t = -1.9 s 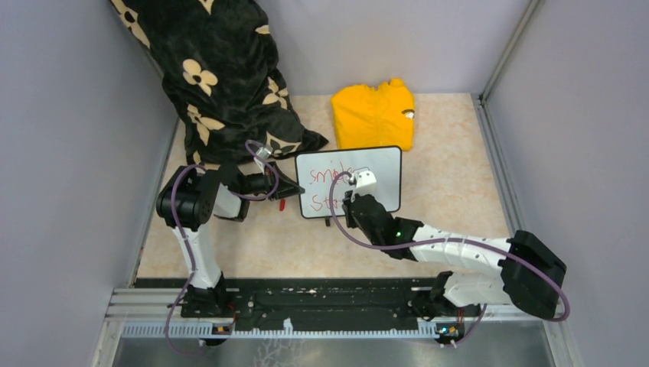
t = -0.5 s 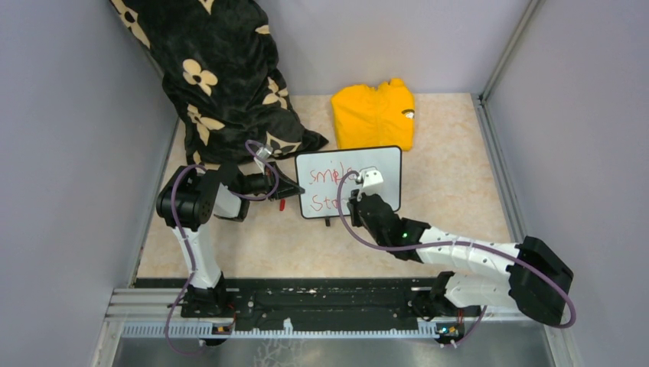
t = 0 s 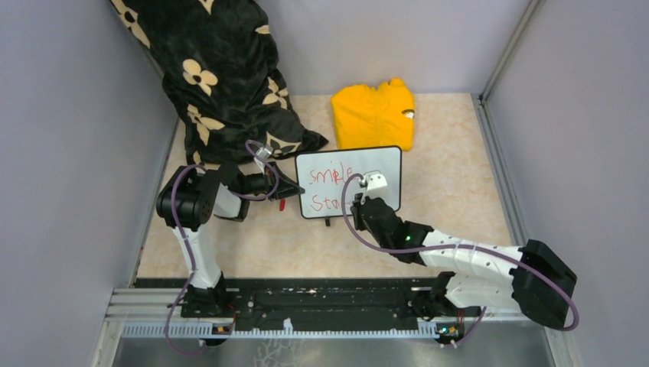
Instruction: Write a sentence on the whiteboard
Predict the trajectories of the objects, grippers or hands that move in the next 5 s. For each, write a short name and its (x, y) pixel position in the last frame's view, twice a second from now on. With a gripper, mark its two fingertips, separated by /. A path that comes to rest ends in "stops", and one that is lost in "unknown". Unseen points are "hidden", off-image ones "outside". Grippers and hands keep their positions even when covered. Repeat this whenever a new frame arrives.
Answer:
robot's right gripper: (353, 206)/(356, 206) (353, 200)/(356, 199) (355, 197)/(358, 197) (356, 204)/(358, 204) (352, 210)/(354, 209) (345, 213)/(348, 213) (365, 196)/(368, 196) (364, 192)/(366, 191) (363, 190)/(366, 190) (363, 192)/(366, 191) (364, 202)/(366, 202)

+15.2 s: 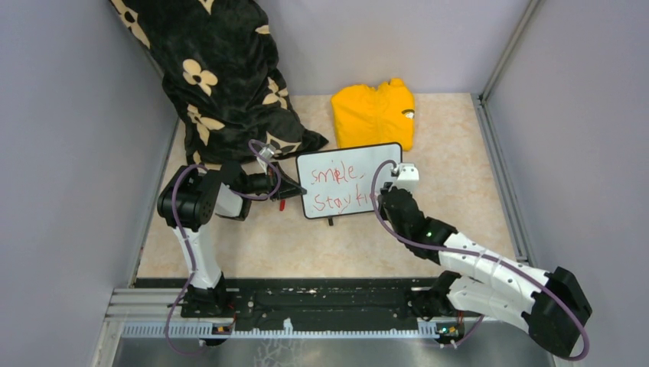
white marker with red ink: (382, 192) (387, 190) (391, 187) (392, 185) (392, 186) (393, 192) (394, 197) (394, 199) (391, 192) stops
robot's right gripper: (381, 196)/(383, 196) (381, 194)/(384, 194) (396, 184)/(398, 185) (391, 183)/(394, 184) (391, 184)/(394, 184) (392, 194)/(395, 194) (392, 200)/(394, 201) (392, 204)/(395, 204) (390, 196)/(393, 196) (387, 194)/(390, 195) (388, 200)/(390, 200)

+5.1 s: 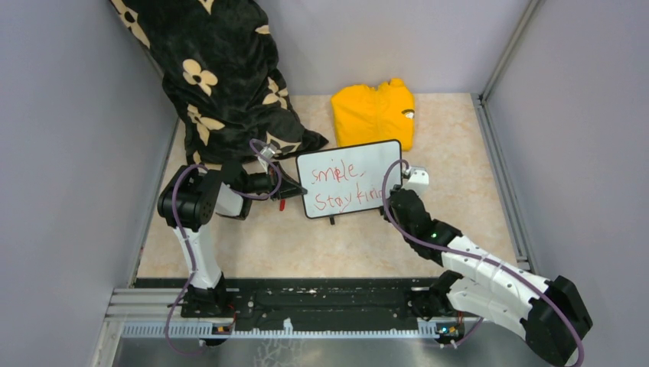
white marker with red ink: (388, 195) (390, 196) (387, 195) (378, 196) (376, 193) (374, 192) (374, 192) (383, 192) (399, 193) (400, 200) (396, 201)
robot's right gripper: (388, 200)/(390, 200) (392, 201)/(395, 201) (387, 195)/(389, 195) (376, 194)/(379, 194) (376, 191)/(378, 191) (375, 190)/(377, 191) (376, 191)/(378, 191) (380, 188)/(382, 188) (405, 197)/(407, 197) (400, 201)/(403, 202) (397, 201)/(400, 201)

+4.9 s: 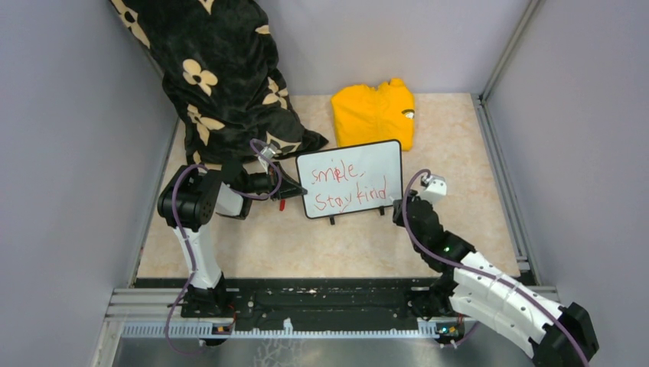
white marker with red ink: (396, 201) (396, 200) (396, 201) (396, 202) (397, 199) (396, 197) (394, 196) (392, 192) stops
robot's left gripper: (307, 191)/(307, 191) (307, 191)/(307, 191) (307, 191)/(307, 191) (307, 191)/(307, 191) (307, 191)/(307, 191) (307, 190)/(307, 190) (307, 186)/(307, 194) (284, 159)/(294, 172) (230, 159)/(254, 153) (245, 181)/(271, 177) (263, 192)/(288, 190)
robot's right gripper: (397, 201)/(399, 202) (397, 200)/(400, 201) (398, 201)/(400, 202) (398, 203)/(400, 203) (399, 204)/(401, 205) (397, 192)/(399, 192) (395, 195)/(398, 195) (392, 190)/(394, 190) (392, 188)/(395, 188) (398, 186)/(401, 186) (399, 186)/(402, 186)

